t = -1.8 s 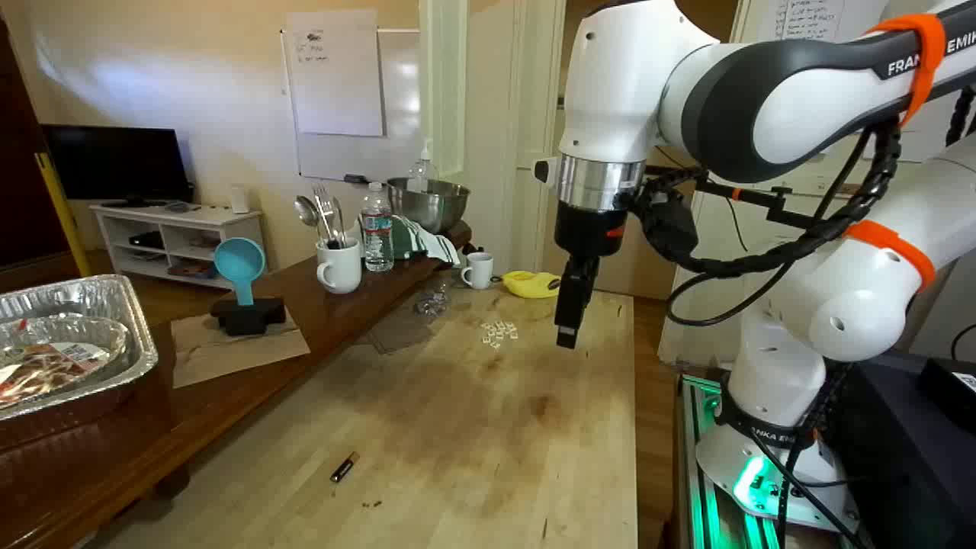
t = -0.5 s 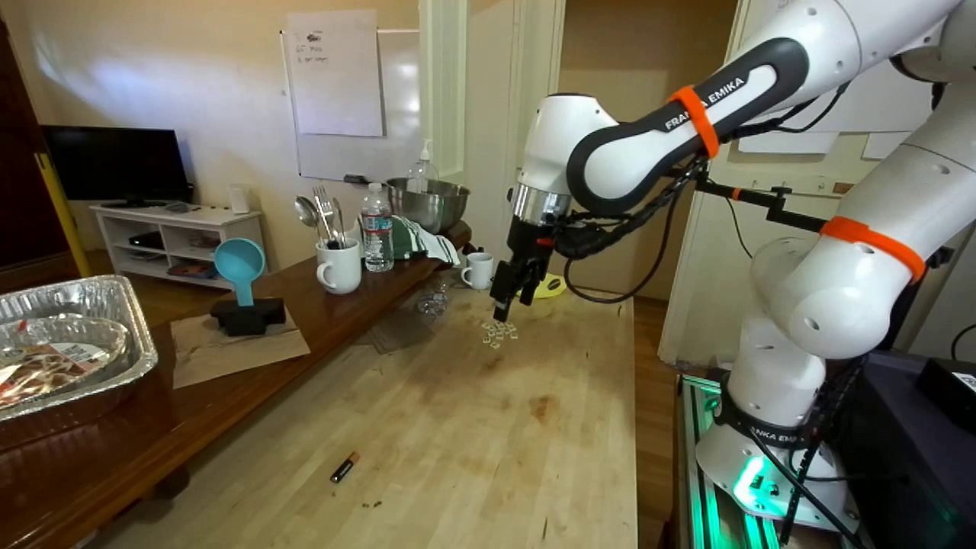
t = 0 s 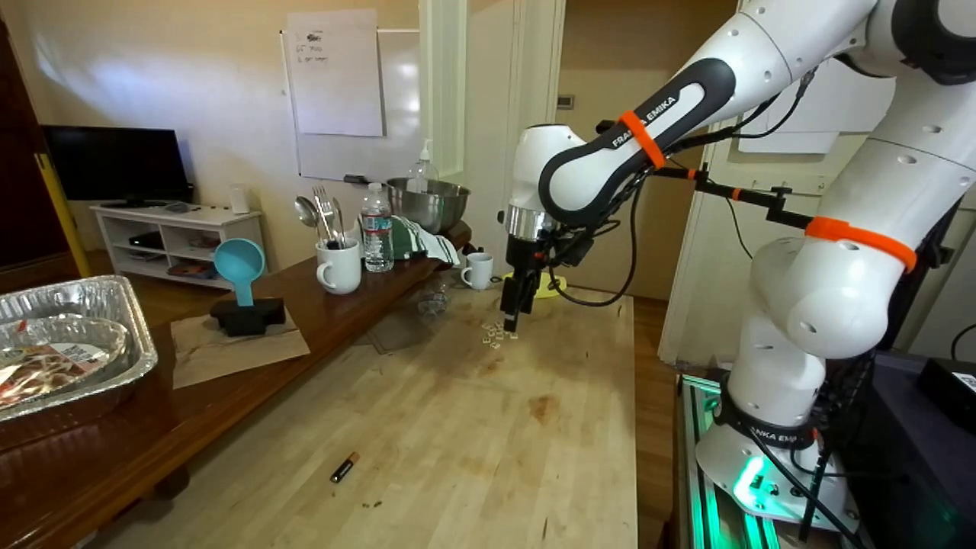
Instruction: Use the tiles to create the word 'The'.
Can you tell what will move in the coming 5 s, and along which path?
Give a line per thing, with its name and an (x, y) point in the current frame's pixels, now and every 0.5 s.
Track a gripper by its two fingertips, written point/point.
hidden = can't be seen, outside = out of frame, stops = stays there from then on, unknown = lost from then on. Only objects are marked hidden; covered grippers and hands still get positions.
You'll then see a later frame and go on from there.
small letter tile: (496, 345) (496, 345) (496, 345) (496, 345) (496, 345) (496, 345) (496, 345) (496, 345) (494, 346) (490, 358) (486, 363)
gripper: (525, 313)/(511, 330) (526, 313)/(513, 331) (516, 309)/(509, 329) (510, 320)/(509, 335) (498, 333)/(498, 336) (496, 338)/(496, 339) (500, 340)/(500, 341) (493, 343)/(493, 344) (492, 344)/(492, 345) (487, 355)/(487, 355) (484, 360)/(484, 360)

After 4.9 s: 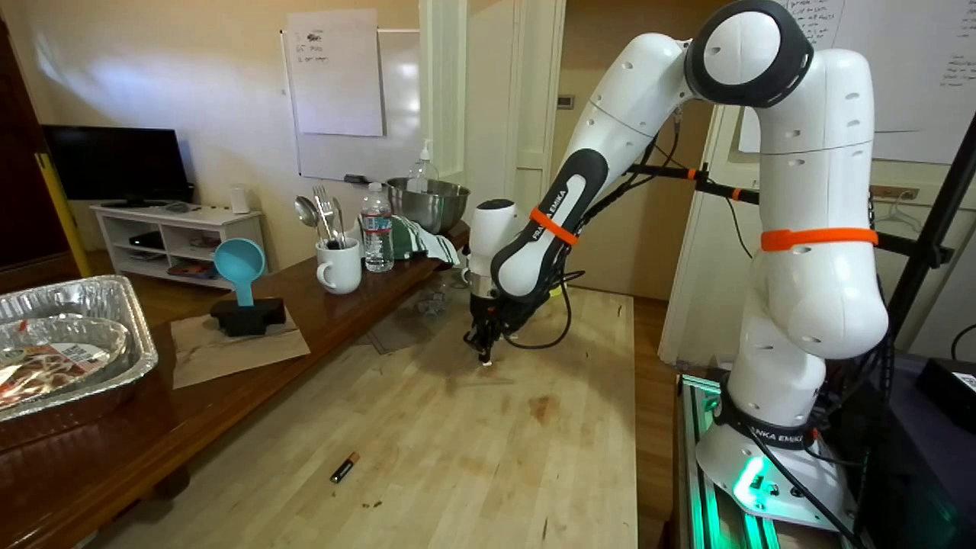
gripper: (485, 360)/(484, 360) (484, 356)/(484, 357) (482, 341)/(482, 341) (486, 331)/(486, 331) (485, 327)/(485, 327) (489, 327)/(489, 327) (486, 332)/(486, 332) (485, 338)/(484, 338) (477, 344)/(477, 344) (479, 349)/(479, 349) (483, 352)/(484, 352)

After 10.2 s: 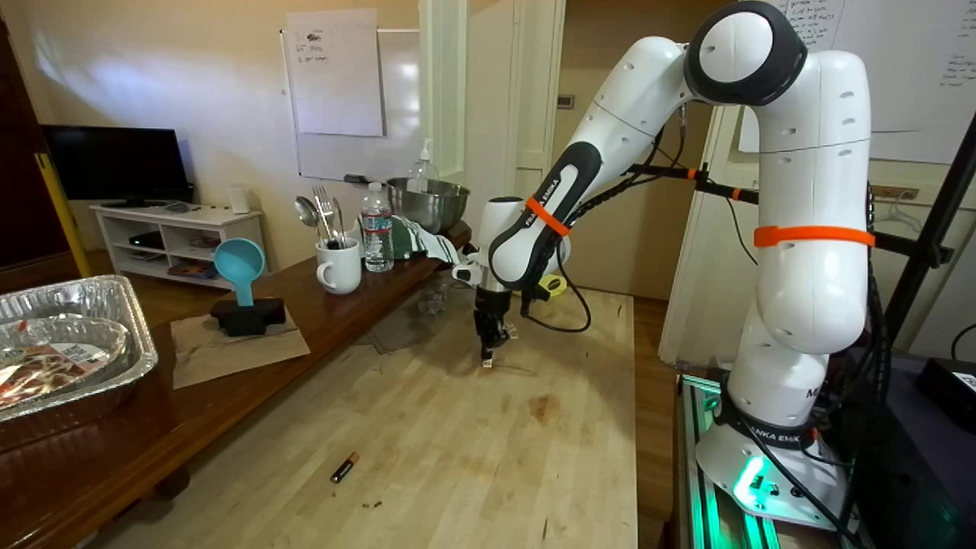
gripper: (486, 357)/(487, 358) (487, 355)/(487, 355) (489, 344)/(489, 344) (496, 329)/(497, 329) (494, 328)/(494, 328) (496, 332)/(496, 333) (495, 333)/(495, 333) (495, 333)/(495, 334) (494, 336)/(494, 337) stops

